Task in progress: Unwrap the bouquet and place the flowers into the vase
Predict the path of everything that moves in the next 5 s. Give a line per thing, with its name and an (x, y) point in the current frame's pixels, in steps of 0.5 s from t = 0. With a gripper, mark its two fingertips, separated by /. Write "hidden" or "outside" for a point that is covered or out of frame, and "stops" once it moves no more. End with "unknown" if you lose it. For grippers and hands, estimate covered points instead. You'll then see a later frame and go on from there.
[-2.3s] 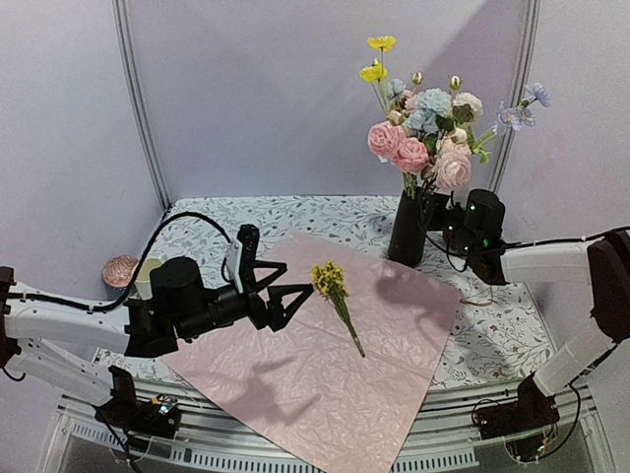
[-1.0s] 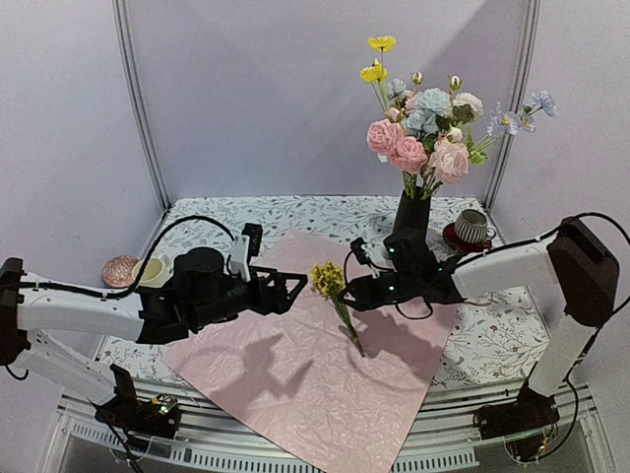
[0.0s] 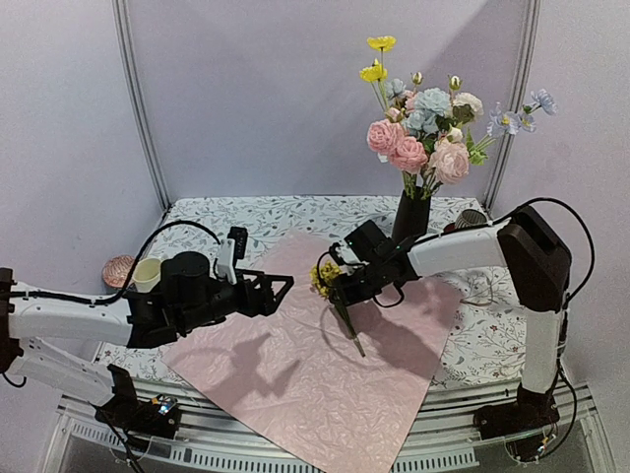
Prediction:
yellow flower bunch: (333, 296) (332, 296) (333, 294) (404, 245) (482, 208) (504, 166) (480, 136) (464, 132) (470, 142) (492, 161) (489, 188)
robot's left gripper: (263, 274)/(291, 280) (257, 273)/(286, 278) (254, 272)/(282, 276) (253, 270)/(280, 274) (254, 271)/(281, 275) (256, 268)/(283, 272) (254, 269)/(282, 272) (252, 269)/(280, 273) (250, 270)/(278, 274) (257, 275)/(284, 280) (292, 278)/(311, 288)
robot's right gripper: (330, 300)/(342, 297) (330, 300)/(341, 297) (337, 293)/(339, 293) (402, 249)/(404, 249) (499, 213)/(500, 213) (486, 172)/(487, 173) (471, 144)/(472, 144) (456, 145)/(457, 146) (454, 146)/(455, 146) (482, 172)/(483, 172) (508, 183)/(509, 183)

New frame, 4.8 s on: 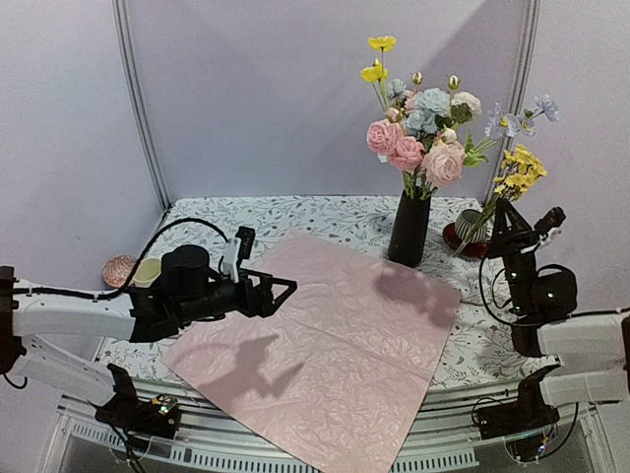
yellow flower bunch: (509, 186) (466, 191) (430, 193) (424, 190) (421, 192) (423, 201) (426, 203) (427, 208) (448, 204) (498, 197) (496, 166)
robot's left gripper: (272, 278)/(295, 285) (329, 274)/(344, 290) (373, 276)/(383, 295) (383, 286)/(388, 304) (395, 299)/(395, 303) (389, 305)/(389, 306) (385, 307)/(385, 308) (387, 304)/(387, 305) (381, 291)/(386, 317) (356, 282)/(368, 313) (348, 287)/(360, 318)
robot's right gripper: (501, 199)/(501, 199) (474, 204)/(474, 203) (426, 217)/(425, 216) (419, 214)/(418, 213) (416, 220)/(415, 219) (424, 239)/(418, 213) (395, 285)/(393, 262) (396, 277)/(393, 265) (397, 262)/(397, 260) (454, 226)/(455, 226) (462, 187)/(463, 187)

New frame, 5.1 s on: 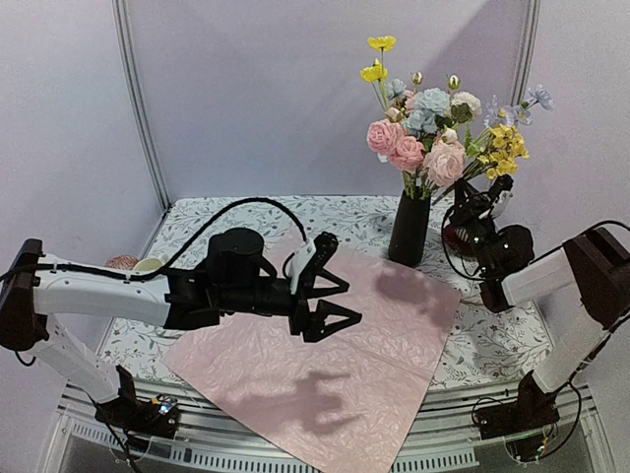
yellow flower bunch: (495, 158) (477, 150) (467, 160) (462, 168) (461, 175) (463, 177) (462, 176) (453, 172) (443, 173) (436, 181) (436, 182)
robot's right gripper: (458, 180)/(459, 180) (445, 171)/(446, 171) (436, 182)/(437, 182) (428, 197)/(434, 196) (430, 196)/(440, 194) (440, 187)/(448, 186) (444, 176)/(445, 176) (433, 181)/(434, 181) (427, 186)/(429, 186) (419, 193)/(430, 189) (419, 197)/(438, 192)

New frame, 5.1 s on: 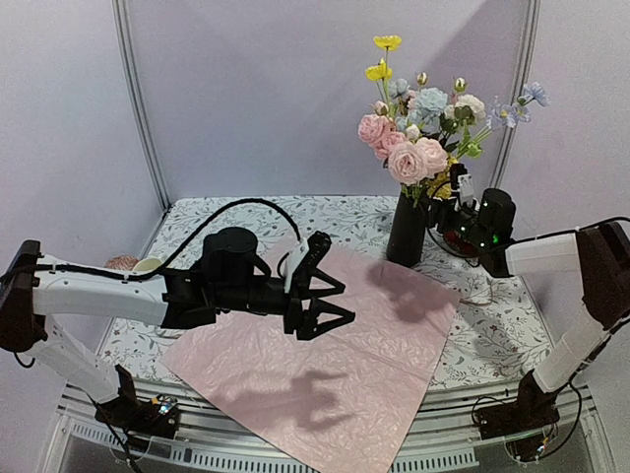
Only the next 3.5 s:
robot's left gripper: (343, 288)/(353, 316) (341, 285)/(353, 312) (297, 267)/(315, 284) (203, 238)/(237, 243) (142, 247)/(180, 249) (147, 249)/(182, 253) (146, 245)/(180, 248) (147, 243)/(180, 246)
robot's right gripper: (419, 199)/(441, 194) (425, 210)/(454, 204) (433, 237)/(461, 230) (457, 243)/(488, 239) (468, 249)/(503, 242) (478, 243)/(511, 240) stops

